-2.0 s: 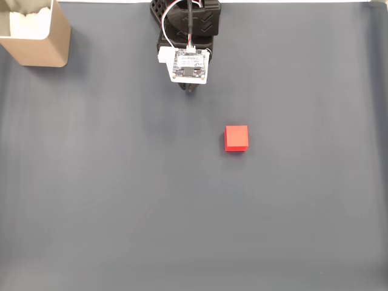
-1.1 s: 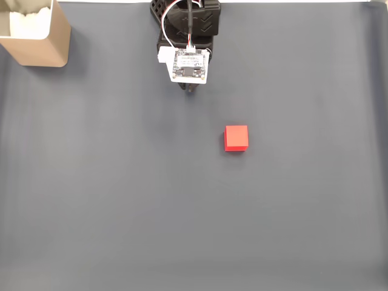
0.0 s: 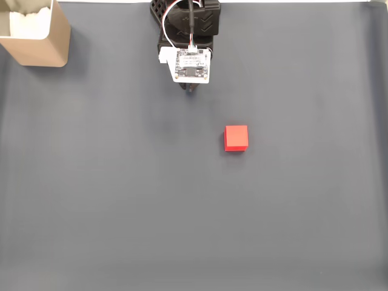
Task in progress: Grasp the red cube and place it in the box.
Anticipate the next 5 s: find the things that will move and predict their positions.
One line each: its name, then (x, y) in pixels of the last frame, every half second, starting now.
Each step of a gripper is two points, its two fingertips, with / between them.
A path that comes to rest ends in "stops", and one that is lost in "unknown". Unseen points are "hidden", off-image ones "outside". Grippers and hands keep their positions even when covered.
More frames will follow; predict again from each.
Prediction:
black robot gripper: (185, 89)/(191, 92) (185, 89)/(191, 92) (185, 98)/(191, 101) (202, 94)/(218, 94) (220, 90)/(245, 87) (240, 87)/(277, 81) (245, 96)/(288, 90) (234, 106)/(282, 101) (223, 122)/(278, 118) (216, 125)/(272, 119) (214, 134)/(268, 126)

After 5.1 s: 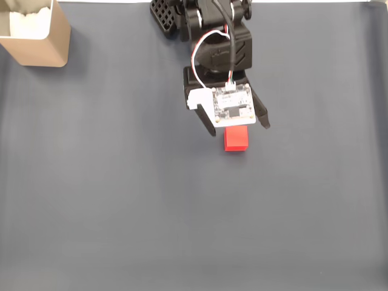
red cube: (236, 138) (236, 138) (236, 138) hidden hidden (236, 138) (236, 138) (236, 139) (219, 138) (174, 135) (124, 111)
black robot gripper: (214, 136)/(268, 128) (218, 137)/(270, 131) (222, 138)/(271, 135) (223, 140)/(271, 137) (223, 141)/(271, 138) (226, 142)/(274, 136) (226, 142)/(264, 138) (226, 142)/(249, 142) (208, 140)/(231, 141) (161, 135)/(189, 141) (112, 108)/(138, 122)

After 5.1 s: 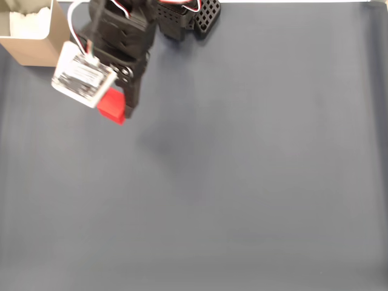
red cube: (113, 105) (72, 77) (45, 54) (25, 32) (16, 15) (14, 5) (13, 3) (15, 5) (22, 16) (29, 27) (32, 32)
black robot gripper: (102, 102)/(127, 118) (65, 72)/(80, 92) (44, 48)/(49, 68) (27, 27)/(24, 47) (18, 11)/(12, 28) (16, 1)/(7, 15) (15, 0)/(6, 10) (15, 0)/(6, 12) (15, 0)/(4, 24) (15, 0)/(2, 35) (15, 0)/(1, 37)

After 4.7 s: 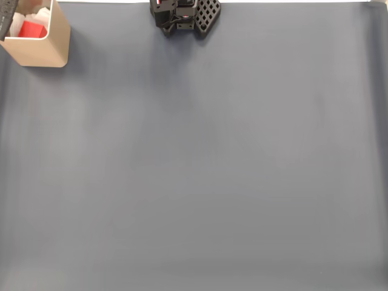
black robot gripper: (15, 0)/(2, 40) (15, 0)/(2, 30) (16, 4)/(9, 8) (34, 31)/(32, 36) (112, 87)/(116, 91) (165, 118)/(173, 121) (181, 112)/(187, 113) (181, 107)/(187, 109) (181, 89)/(186, 91) stops

